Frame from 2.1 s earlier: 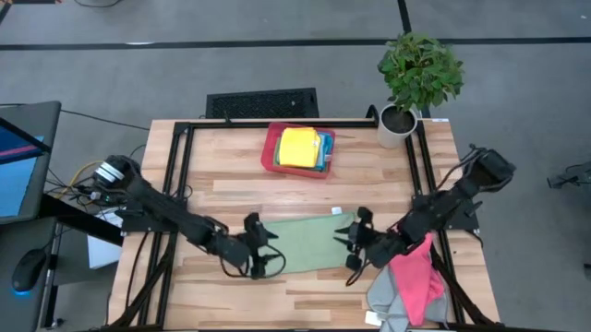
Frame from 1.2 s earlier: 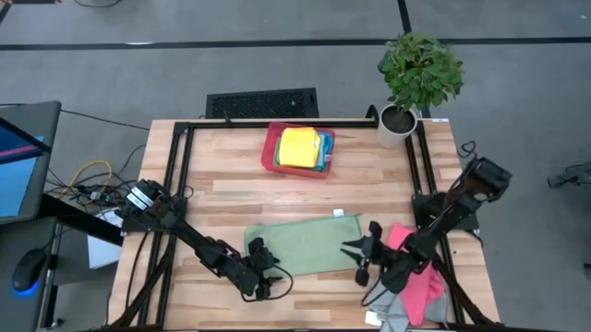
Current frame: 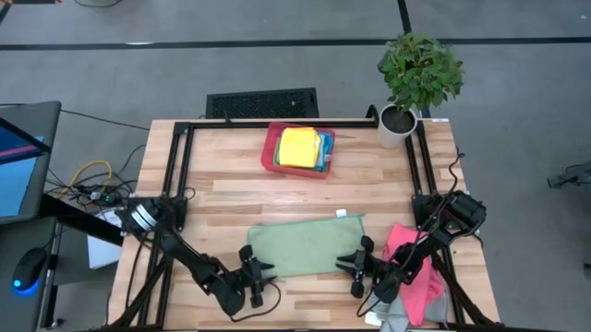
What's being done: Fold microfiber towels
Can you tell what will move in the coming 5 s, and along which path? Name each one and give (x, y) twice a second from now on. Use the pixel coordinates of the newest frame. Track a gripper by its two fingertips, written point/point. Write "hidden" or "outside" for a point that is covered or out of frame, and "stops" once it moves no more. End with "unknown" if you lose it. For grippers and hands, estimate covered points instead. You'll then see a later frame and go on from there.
robot's left gripper: (274, 265)/(277, 275) (268, 282)/(268, 283) (254, 283)/(254, 295) (262, 266)/(265, 273) (273, 282)/(274, 284) (271, 279)/(271, 279) (271, 282)/(271, 283) (274, 275)/(275, 276) (269, 283)/(270, 291) (262, 249)/(265, 256) (258, 237)/(260, 241)
robot's right gripper: (336, 264)/(338, 257) (337, 263)/(338, 257) (337, 262)/(338, 256) (336, 262)/(338, 255) (340, 271)/(341, 264) (335, 265)/(336, 258) (320, 278)/(321, 271) (323, 266)/(324, 258) (328, 256)/(330, 250) (331, 244)/(334, 237) (337, 229)/(340, 224)

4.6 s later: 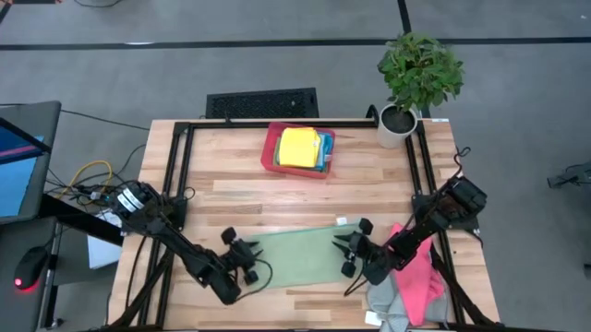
green microfiber towel: (307, 255) (305, 244) (304, 237) (304, 235) (305, 235) (305, 235) (305, 236) (299, 237) (290, 240) (287, 243) (287, 244)
robot's left gripper: (259, 243)/(262, 249) (258, 233)/(261, 238) (257, 222)/(260, 227) (265, 237)/(267, 247) (270, 238)/(273, 253) (270, 238)/(273, 253) (270, 244)/(272, 259) stops
robot's right gripper: (332, 242)/(335, 236) (337, 224)/(341, 219) (337, 215)/(340, 210) (359, 256)/(360, 246) (366, 261)/(366, 248) (366, 258)/(365, 246) (367, 250)/(367, 249) (344, 243)/(344, 242) (319, 249)/(319, 248) (311, 259)/(311, 258) (302, 263)/(301, 262)

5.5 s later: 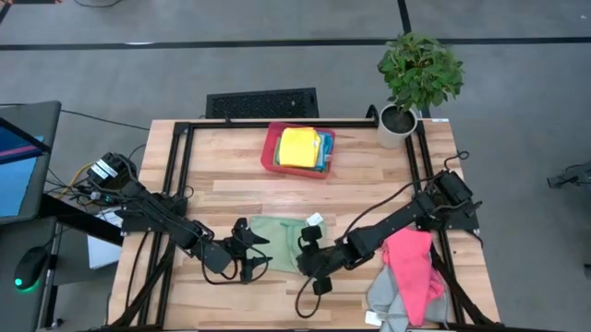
robot's left gripper: (270, 243)/(273, 258) (270, 241)/(273, 257) (276, 224)/(280, 238) (285, 220)/(288, 234) (285, 224)/(286, 234) (285, 228)/(285, 232) (292, 227)/(292, 227) (293, 221)/(293, 221) (289, 213)/(289, 213) (289, 226)/(289, 226) (288, 227)/(289, 232)
robot's right gripper: (299, 267)/(297, 259) (309, 266)/(307, 250) (324, 274)/(325, 259) (326, 276)/(327, 261) (325, 276)/(327, 261) (326, 276)/(327, 261) (326, 276)/(327, 261) (327, 278)/(328, 263) (327, 278)/(328, 263) (325, 277)/(326, 262) (313, 273)/(313, 257)

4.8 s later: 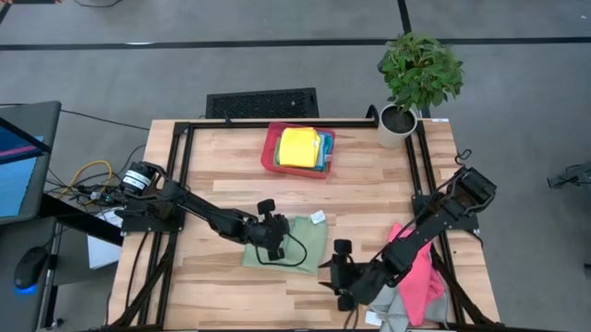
robot's left gripper: (288, 226)/(288, 228) (284, 224)/(286, 237) (264, 228)/(267, 242) (262, 232)/(266, 247) (263, 232)/(267, 247) (263, 234)/(267, 247) (264, 234)/(268, 248) (267, 235)/(271, 249) (285, 237)/(291, 251) (301, 249)/(305, 260) (300, 253)/(304, 263)
robot's right gripper: (319, 281)/(318, 265) (304, 272)/(303, 257) (287, 267)/(288, 252) (291, 267)/(292, 252) (295, 268)/(296, 255) (298, 264)/(298, 261) (302, 269)/(302, 266) (303, 275)/(303, 270) (310, 275)/(312, 260) (314, 277)/(317, 266) (315, 283)/(317, 272)

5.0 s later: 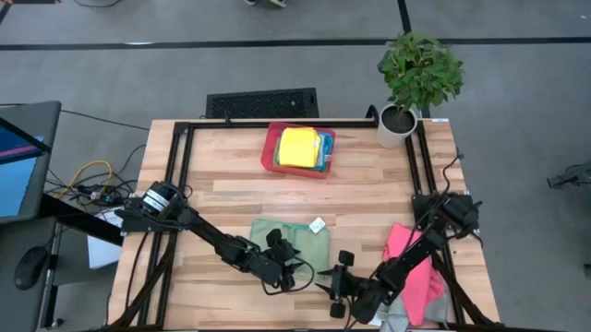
robot's left gripper: (300, 253)/(304, 263) (300, 252)/(303, 262) (307, 248)/(310, 258) (308, 266)/(310, 270) (301, 267)/(301, 267) (300, 267)/(300, 267) (301, 268)/(301, 268) (301, 268)/(301, 268) (295, 258)/(296, 263) (259, 268)/(262, 272) (236, 258)/(243, 270)
robot's right gripper: (315, 283)/(317, 272) (315, 278)/(318, 268) (315, 277)/(317, 269) (314, 276)/(316, 267) (314, 275)/(316, 267) (314, 252)/(318, 244) (318, 250)/(322, 243) (313, 238)/(317, 231) (313, 239)/(318, 232) (314, 258)/(316, 250) (311, 267)/(314, 259)

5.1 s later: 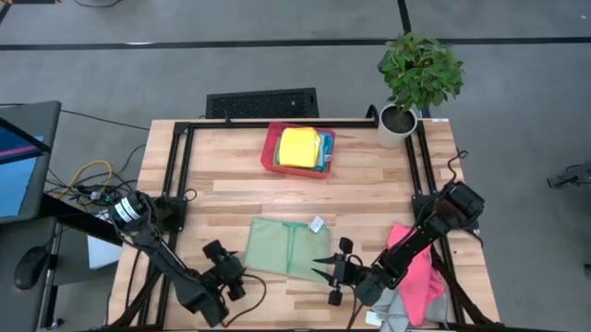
green microfiber towel: (288, 250) (288, 250) (288, 250) (288, 250) (288, 250) (288, 250) (292, 250) (302, 250) (306, 250) stops
robot's left gripper: (236, 253)/(244, 267) (242, 256)/(245, 271) (249, 258)/(249, 270) (247, 263)/(247, 263) (249, 263)/(249, 263) (249, 263)/(249, 264) (264, 262)/(264, 263) (293, 268)/(293, 268) (300, 273)/(300, 273) (303, 272)/(303, 273) (304, 276)/(304, 276)
robot's right gripper: (311, 268)/(313, 259) (311, 268)/(314, 259) (310, 265)/(312, 257) (307, 274)/(309, 265) (292, 276)/(293, 269) (295, 272)/(295, 269) (295, 270)/(295, 268) (295, 271)/(295, 269) (295, 271)/(295, 269) (294, 276)/(294, 272) (307, 274)/(308, 269)

